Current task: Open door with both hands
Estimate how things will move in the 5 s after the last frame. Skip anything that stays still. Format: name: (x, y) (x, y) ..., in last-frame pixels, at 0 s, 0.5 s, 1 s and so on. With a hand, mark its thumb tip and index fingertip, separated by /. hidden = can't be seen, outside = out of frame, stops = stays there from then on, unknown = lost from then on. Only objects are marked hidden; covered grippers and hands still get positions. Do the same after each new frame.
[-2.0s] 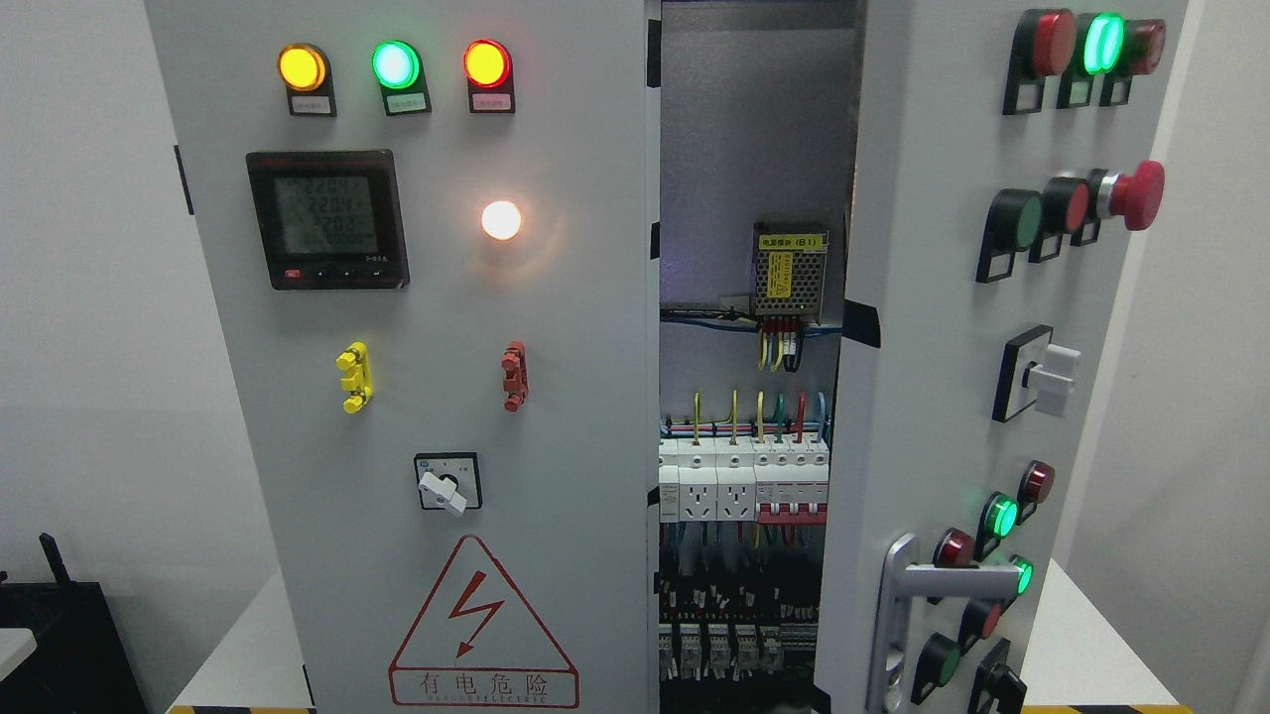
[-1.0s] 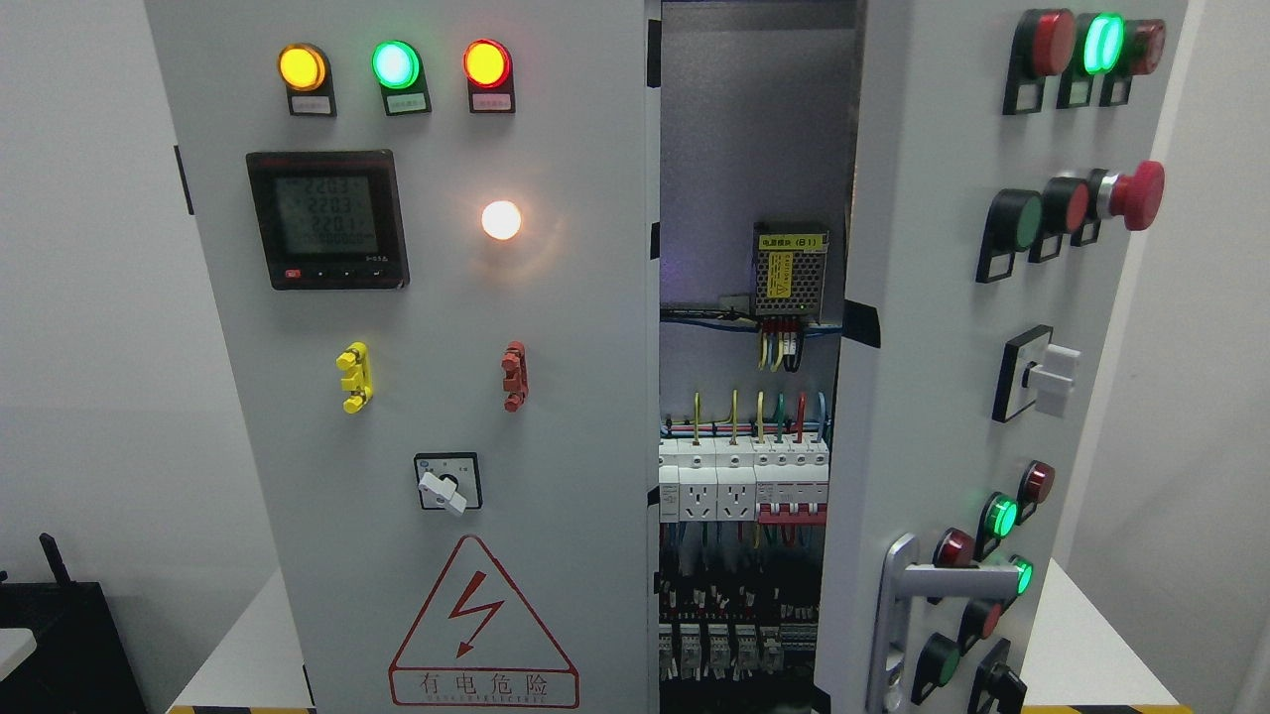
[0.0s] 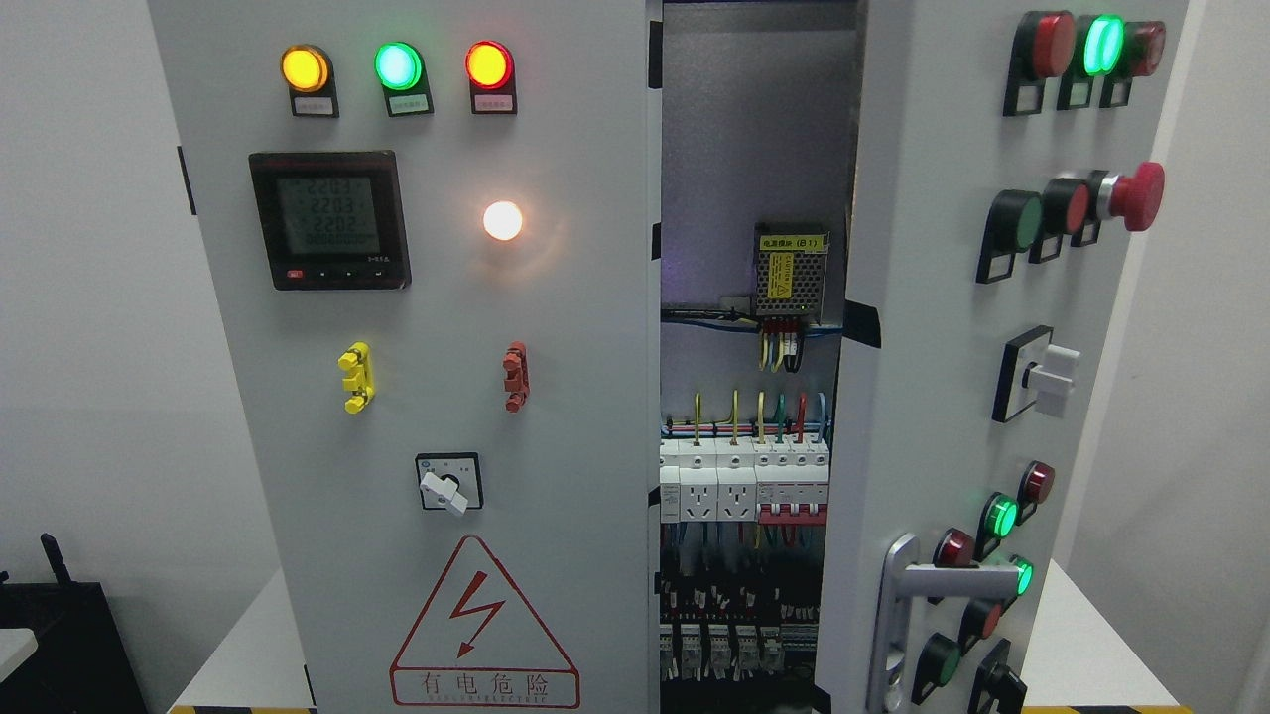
left robot hand: outside outside outside (0, 712)/(131, 698) (0, 667)/(173, 664) (0, 591)/(245, 605) (61, 492)/(324, 513) (138, 386)/(405, 412) (214, 324)/(465, 360) (333, 290)/(551, 340) (478, 265)/(664, 334)

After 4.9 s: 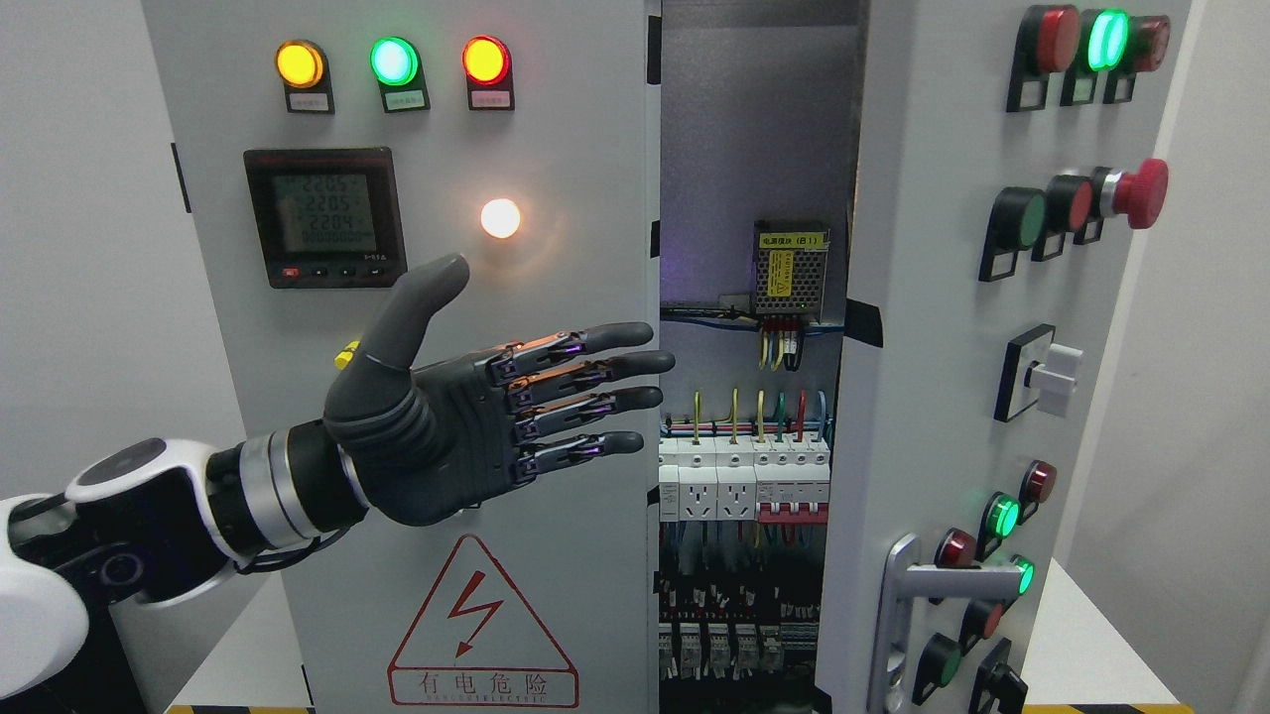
grey cabinet door with push buttons and lever handle: (996, 345) (996, 345) (996, 345) (999, 345) (1013, 347) (1037, 349) (1066, 350) (1101, 364) (1136, 378) (1148, 384) (1147, 385)
left robot hand: (460, 266)/(649, 331) (555, 264)/(732, 345) (646, 262)/(818, 352) (719, 267)/(882, 359) (783, 271)/(927, 369) (843, 252)/(986, 352) (932, 251)/(1047, 355) (1052, 276)/(1147, 388) (1173, 302)/(1247, 421) (1253, 334)/(1268, 481) (1268, 400)/(1268, 527)

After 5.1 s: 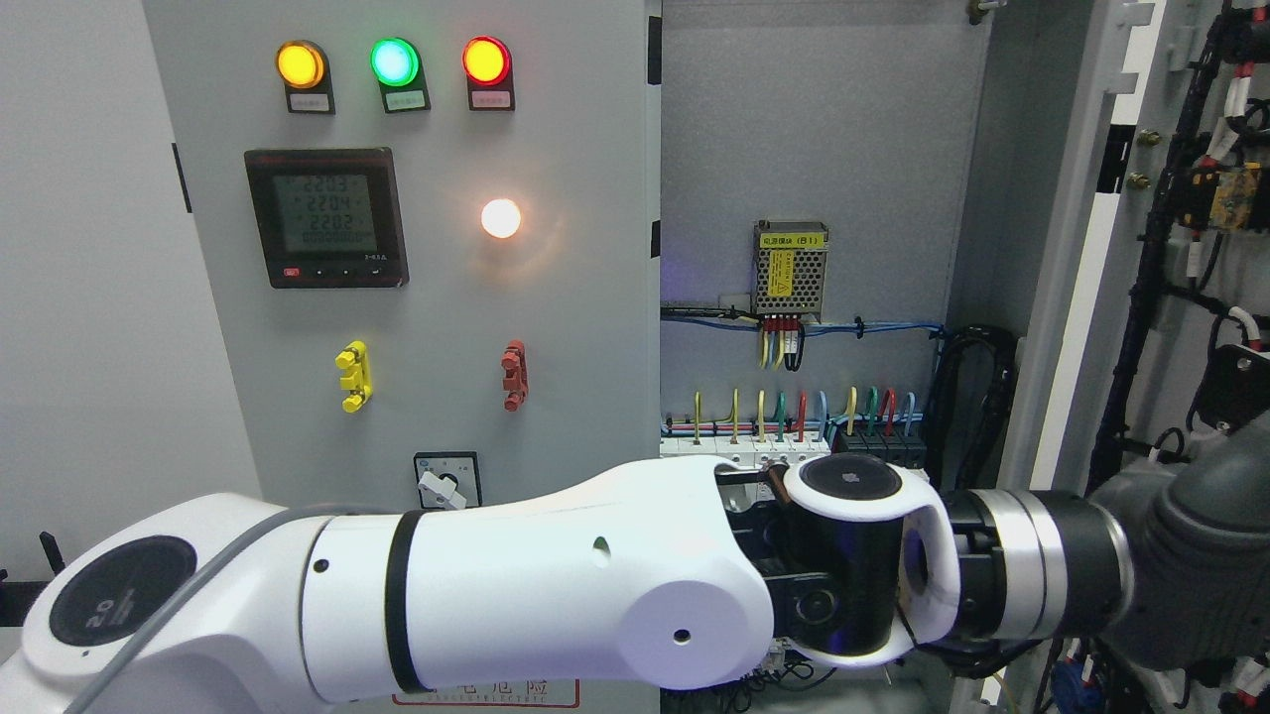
left robot hand: (1268, 416)/(1268, 535) (1268, 436)/(1268, 545) (1268, 413)/(1268, 520) (1086, 387)/(1199, 500) (837, 507)/(950, 594) (643, 614)/(760, 670) outside outside outside outside outside

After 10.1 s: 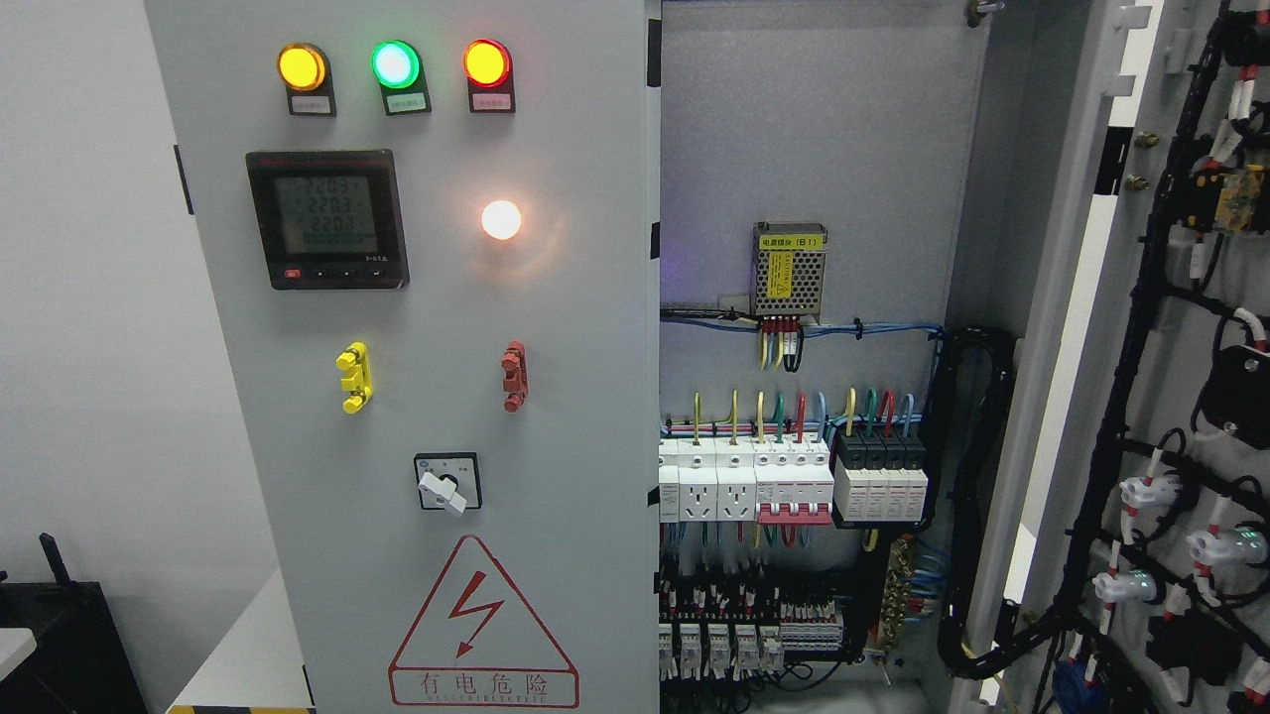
right robot hand: outside outside (818, 712)/(770, 690) (789, 697)/(734, 645) (751, 653)/(698, 595) (736, 619)/(690, 574) (732, 601)/(686, 565) (726, 586)/(684, 557) (723, 578)/(675, 551) (710, 571)/(662, 543) (704, 564)/(655, 537)

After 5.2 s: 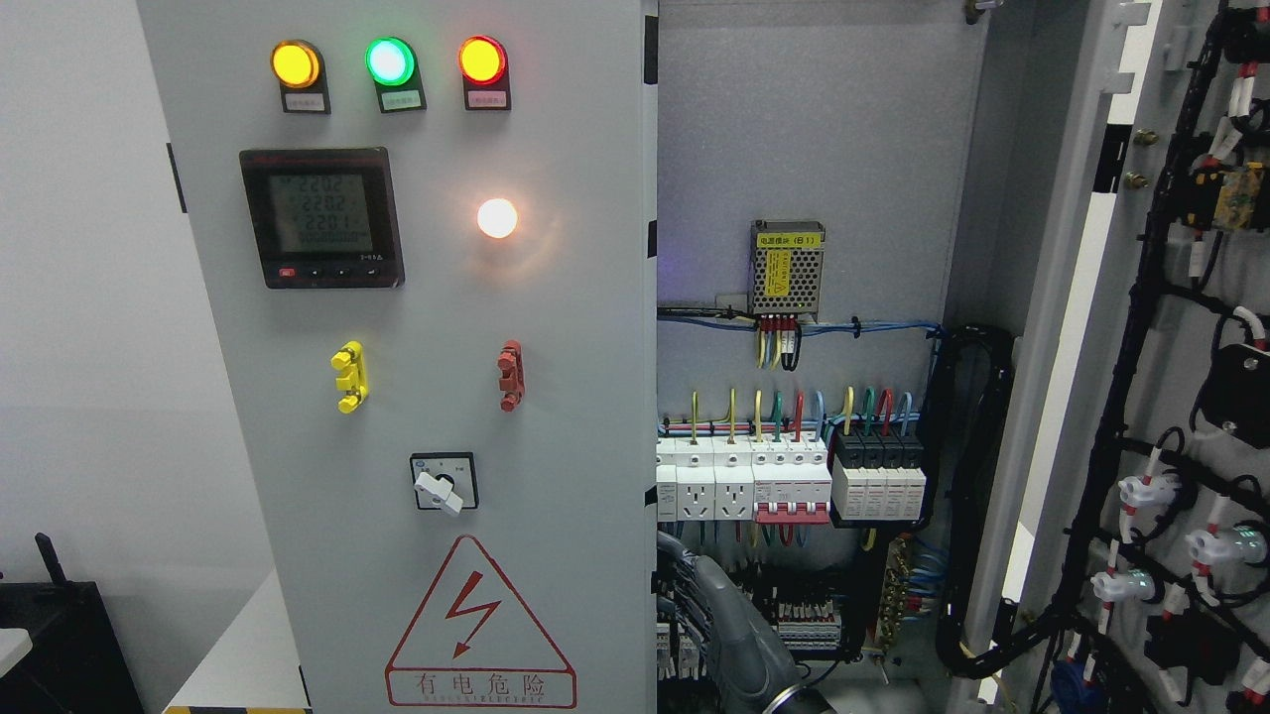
right robot hand: (702, 561)/(653, 535) (704, 563)/(649, 538) (708, 562)/(647, 538) (716, 557)/(647, 536) (712, 563)/(640, 540) (709, 562)/(635, 540) (708, 557)/(633, 537) stops

